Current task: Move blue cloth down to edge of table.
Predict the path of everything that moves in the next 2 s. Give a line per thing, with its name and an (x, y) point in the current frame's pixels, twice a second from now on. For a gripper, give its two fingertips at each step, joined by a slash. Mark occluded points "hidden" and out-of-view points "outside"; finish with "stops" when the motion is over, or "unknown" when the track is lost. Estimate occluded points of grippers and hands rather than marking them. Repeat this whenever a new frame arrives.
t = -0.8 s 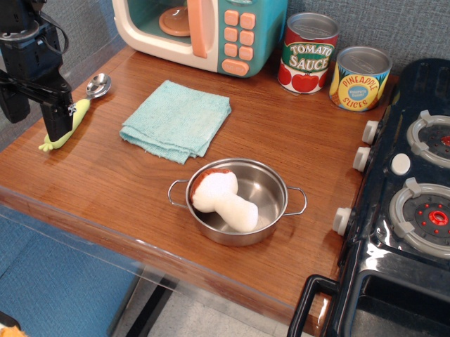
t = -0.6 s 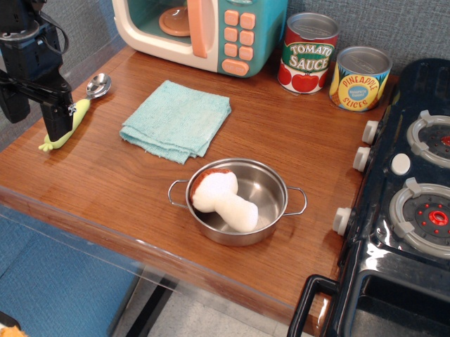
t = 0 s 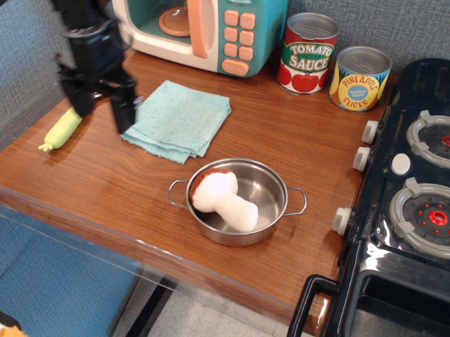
light blue folded cloth: (176, 121) (176, 121) (170, 128) (130, 158) (97, 181)
black robot gripper: (84, 114)/(126, 131) (126, 117)/(165, 132) (144, 125)/(181, 140) (101, 145)/(137, 163) (57, 140)/(94, 160)

